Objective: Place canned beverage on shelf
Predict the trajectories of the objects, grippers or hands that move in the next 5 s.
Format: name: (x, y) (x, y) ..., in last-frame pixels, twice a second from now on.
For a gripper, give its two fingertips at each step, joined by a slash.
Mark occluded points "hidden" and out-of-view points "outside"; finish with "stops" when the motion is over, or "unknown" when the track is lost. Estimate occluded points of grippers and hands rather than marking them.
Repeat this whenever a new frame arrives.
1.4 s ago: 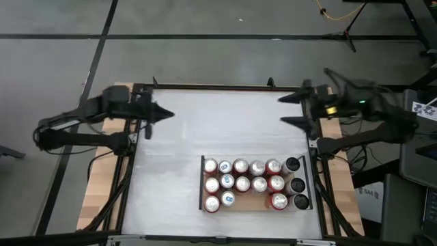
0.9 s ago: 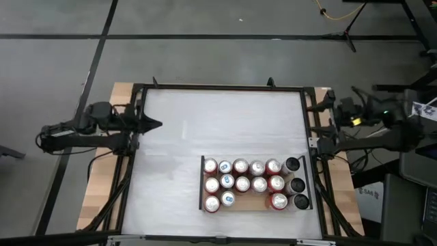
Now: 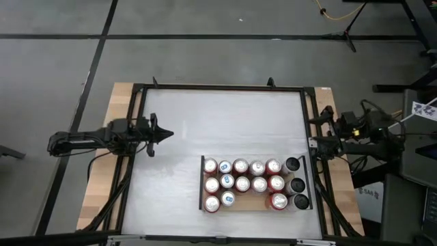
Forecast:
robot's right gripper: (311, 137)/(306, 122) (311, 135)/(306, 121) (311, 136)/(306, 122) (308, 135)/(306, 126) (307, 133)/(306, 132) (307, 136)/(307, 136) (290, 136)/(290, 136) (282, 137)/(282, 137) (277, 139)/(277, 139) stops

